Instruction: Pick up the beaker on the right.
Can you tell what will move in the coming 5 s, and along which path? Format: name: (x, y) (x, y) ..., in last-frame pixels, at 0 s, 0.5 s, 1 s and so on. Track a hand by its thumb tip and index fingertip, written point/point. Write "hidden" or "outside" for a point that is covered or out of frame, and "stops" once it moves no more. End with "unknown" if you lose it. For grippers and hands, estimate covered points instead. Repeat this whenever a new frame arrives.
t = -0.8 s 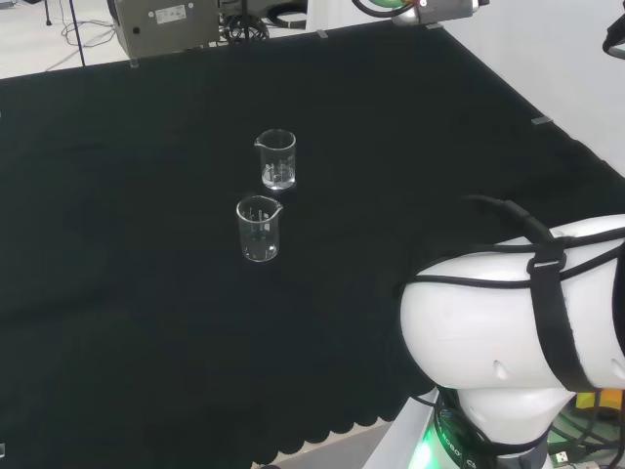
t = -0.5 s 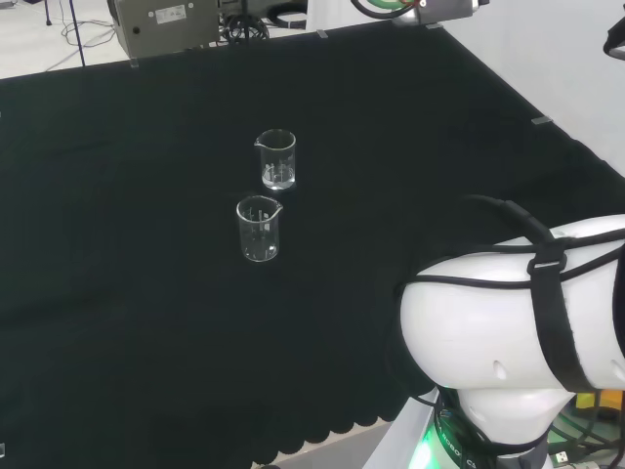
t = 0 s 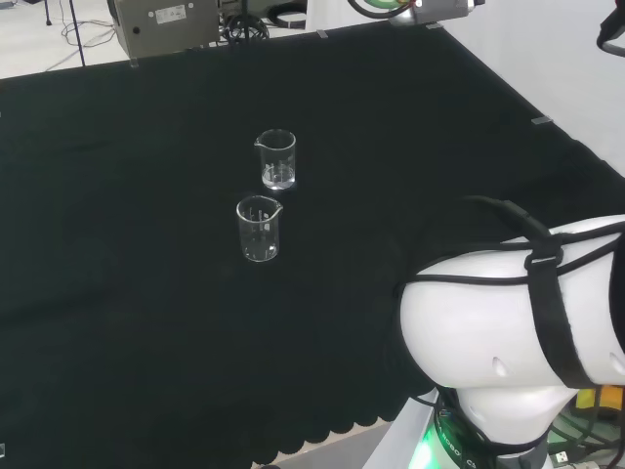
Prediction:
five-fingered robot hand: outside outside outside (314, 58)/(325, 14) (320, 64)/(329, 21) (290, 111)/(296, 71) (278, 136)/(283, 95) (277, 144)/(282, 101) (275, 153)/(277, 110) (272, 163)/(273, 119) (270, 164)/(271, 121)

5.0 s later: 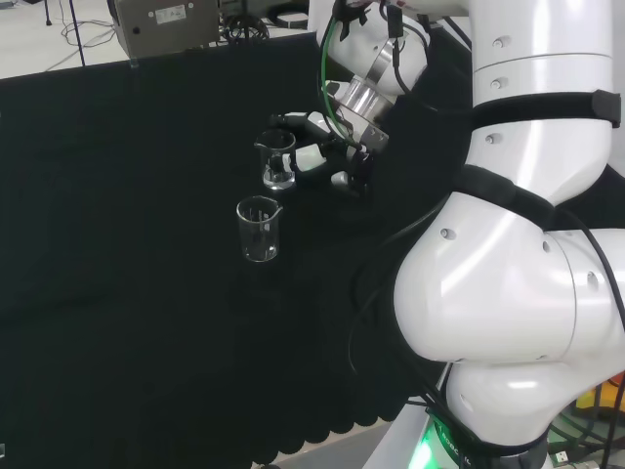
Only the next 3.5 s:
clear glass beaker with liquid: (277, 159) (277, 159) (277, 159) (277, 159) (276, 159) (274, 152) (280, 124) (289, 109)
five-fingered robot hand: (270, 164)/(271, 121) (268, 165)/(270, 122) (265, 167)/(268, 127) (263, 168)/(265, 133) (261, 167)/(263, 138) (259, 159)/(262, 129) (264, 134)/(267, 101) (273, 122)/(276, 86)

